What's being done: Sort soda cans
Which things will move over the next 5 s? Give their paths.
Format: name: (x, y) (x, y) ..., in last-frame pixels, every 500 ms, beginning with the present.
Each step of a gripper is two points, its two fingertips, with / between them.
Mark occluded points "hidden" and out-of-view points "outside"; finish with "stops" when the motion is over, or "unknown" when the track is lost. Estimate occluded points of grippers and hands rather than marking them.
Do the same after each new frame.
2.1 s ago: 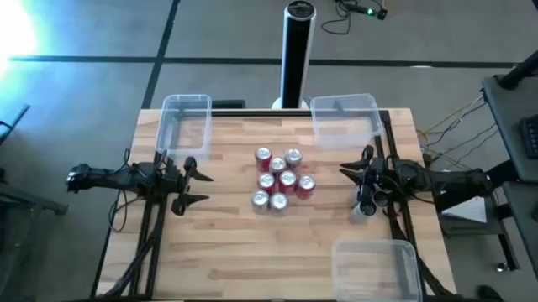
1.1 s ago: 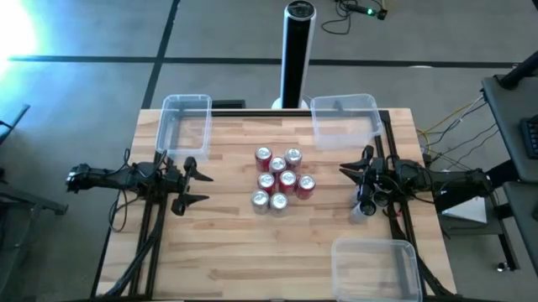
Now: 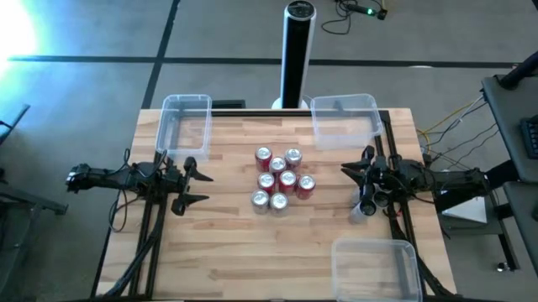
clear plastic bin: (346, 121) (346, 121) (346, 121) (346, 121) (346, 121) (346, 121) (346, 121) (343, 122) (322, 110) (290, 108) (284, 116)
robot's left gripper: (213, 183)/(210, 197) (213, 183)/(210, 197) (213, 183)/(210, 197) (213, 182)/(210, 196) (206, 171)/(203, 186) (190, 144)/(187, 155) (190, 135)/(195, 142) (200, 143)/(205, 150) (207, 148)/(212, 156) (207, 147)/(211, 153) (210, 150)/(215, 156)
robot's right gripper: (339, 169)/(339, 166) (346, 154)/(347, 151) (338, 141)/(343, 134) (307, 132)/(316, 124) (302, 102)/(317, 99) (304, 114)/(318, 112) (307, 123)/(317, 120) (313, 122)/(313, 122) (302, 124)/(302, 124) (281, 135)/(281, 135) (280, 141)/(280, 140)

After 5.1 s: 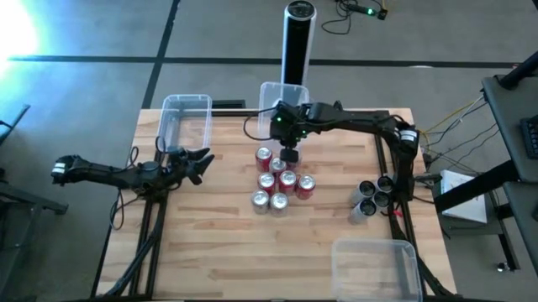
clear plastic bin: (282, 117) (282, 122) (282, 126) (281, 128) stops
clear plastic bin: (185, 128) (185, 128) (185, 128) (185, 128) (185, 128) (185, 128) (185, 128) (186, 129) (186, 130) (198, 129) (216, 127)
red soda can: (263, 159) (261, 163) (259, 168) stops
silver soda can: (293, 160) (295, 165) (297, 169) stops
robot's left gripper: (211, 150)/(215, 156) (213, 153)/(217, 160) (210, 147)/(216, 156) (195, 148)/(201, 160) (186, 149)/(192, 161) (181, 155)/(187, 169) (182, 146)/(186, 160) (183, 144)/(184, 156) (184, 154)/(184, 154) (202, 157)/(202, 157) (217, 154)/(217, 154)
robot's right gripper: (279, 142)/(279, 142) (279, 151)/(279, 151) (279, 156)/(279, 156) (277, 157)/(277, 156) (275, 157)/(276, 152) (272, 149)/(273, 139) (265, 138)/(266, 124) (287, 152)/(288, 139) (294, 142)/(296, 129) (303, 131)/(306, 118) (310, 134)/(313, 124)

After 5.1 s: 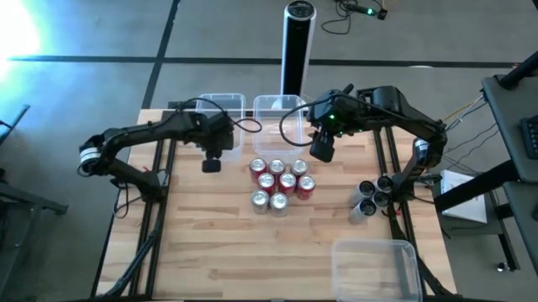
robot's left gripper: (220, 153)/(220, 153) (223, 154)/(223, 155) (223, 157)/(223, 157) (223, 154)/(223, 154) (224, 154)/(224, 155) (224, 152)/(223, 157) (222, 146)/(222, 156) (224, 142)/(224, 154) (234, 153)/(228, 165) (246, 164)/(239, 176) (259, 160)/(252, 172)
robot's right gripper: (310, 134)/(313, 124) (312, 144)/(315, 134) (312, 149)/(317, 137) (310, 148)/(314, 137) (310, 149)/(314, 137) (310, 146)/(315, 134) (309, 145)/(315, 134) (306, 160)/(315, 151) (308, 203)/(327, 198) (316, 259)/(339, 259) (316, 268)/(338, 269)

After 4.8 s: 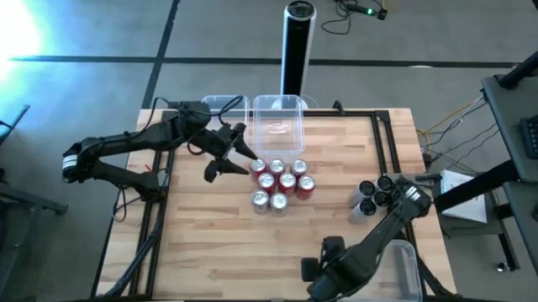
clear plastic bin: (375, 271) (371, 270) (361, 268) (342, 268) (314, 254) (308, 196) (352, 94) (348, 87) (341, 108) (335, 122) (332, 127)
robot's left gripper: (256, 161)/(249, 173) (256, 154)/(250, 166) (239, 148)/(233, 162) (235, 149)/(229, 163) (233, 149)/(227, 163) (227, 147)/(221, 161) (234, 137)/(231, 150) (248, 103)/(251, 115) (245, 94)/(247, 107) (231, 98)/(233, 112) (230, 101)/(232, 114)
robot's right gripper: (319, 271)/(342, 270) (321, 266)/(333, 266) (316, 267)/(319, 267) (303, 266)/(304, 265) (292, 252)/(292, 252) (307, 206)/(307, 206) (352, 121)/(352, 121) (344, 122)/(344, 122) (342, 142)/(342, 142) (329, 150)/(329, 150) (330, 152)/(330, 152)

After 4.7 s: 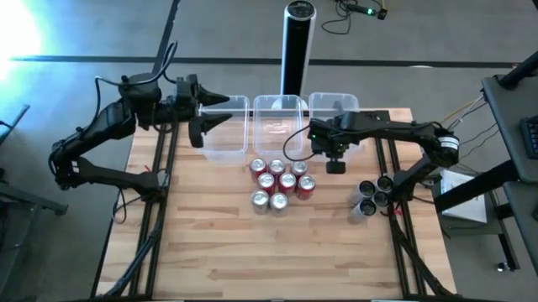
robot's right gripper: (329, 152)/(329, 152) (329, 153)/(329, 153) (327, 153)/(327, 152) (326, 154)/(326, 147) (337, 158)/(338, 151) stops

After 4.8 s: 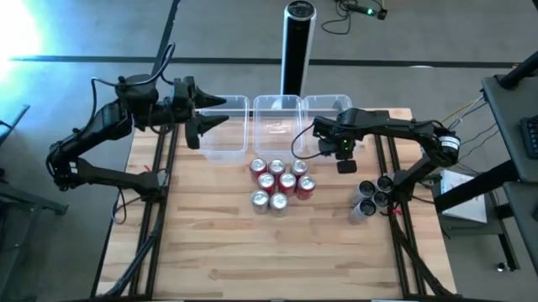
robot's left gripper: (227, 103)/(229, 116) (227, 103)/(229, 116) (226, 103)/(228, 116) (226, 103)/(228, 116) (226, 103)/(228, 116) (228, 101)/(229, 115) (241, 101)/(242, 116) (251, 102)/(251, 117) (257, 104)/(257, 119) stops
robot's right gripper: (340, 156)/(340, 154) (341, 155)/(341, 153) (341, 155)/(341, 153) (341, 154)/(341, 152) (341, 155)/(340, 152) (339, 153)/(339, 142) (337, 177)/(344, 159) (367, 208)/(369, 186) (372, 220)/(368, 197) (368, 221)/(365, 199) (367, 223)/(364, 201)

